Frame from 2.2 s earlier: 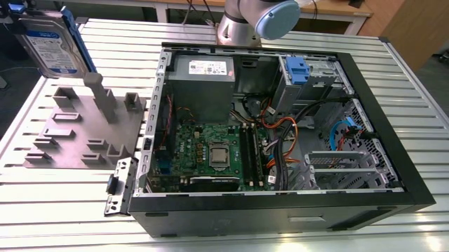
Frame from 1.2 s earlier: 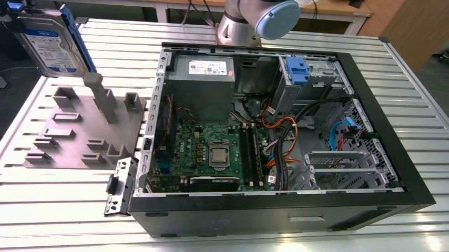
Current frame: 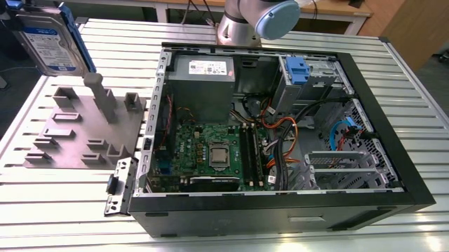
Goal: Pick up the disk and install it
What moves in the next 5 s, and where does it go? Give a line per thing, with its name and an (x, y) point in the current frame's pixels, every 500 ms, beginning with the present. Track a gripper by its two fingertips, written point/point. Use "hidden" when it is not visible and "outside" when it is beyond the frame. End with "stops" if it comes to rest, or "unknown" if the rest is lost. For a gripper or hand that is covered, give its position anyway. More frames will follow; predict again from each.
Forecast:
gripper: (29, 22)/(22, 30) (29, 21)/(21, 29) (28, 20)/(21, 29) (28, 20)/(20, 28) (27, 19)/(20, 27) (27, 18)/(19, 26) (26, 17)/(18, 25) (25, 15)/(17, 24) stops

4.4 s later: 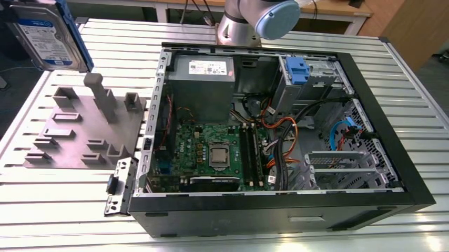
hard disk in blue caddy: (48, 34) (47, 33) (47, 32) (47, 31) (46, 31) (46, 30) (45, 29) (45, 27) (44, 26) (43, 25) (43, 23)
gripper: (24, 14)/(16, 22) (24, 13)/(16, 21) (23, 12)/(15, 20) (23, 12)/(15, 20) (23, 11)/(14, 19) (22, 10)/(14, 18) (22, 10)/(13, 18) (21, 8)/(12, 16) (19, 5)/(11, 13) (18, 3)/(9, 11) (17, 1)/(8, 9)

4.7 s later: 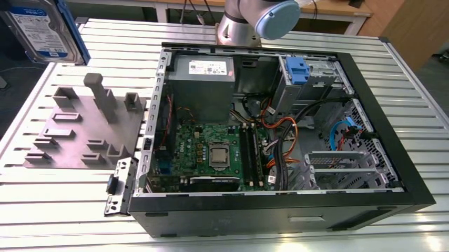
hard disk in blue caddy: (43, 24) (42, 22) (42, 21) (41, 20) (41, 19) (41, 18) (40, 17) (40, 16) (38, 14) (37, 12) (36, 10)
gripper: (17, 3)/(9, 11) (17, 1)/(8, 9) outside/(7, 8) outside/(6, 6) outside/(5, 5) outside/(4, 4) outside/(4, 3) outside/(3, 1) outside outside outside

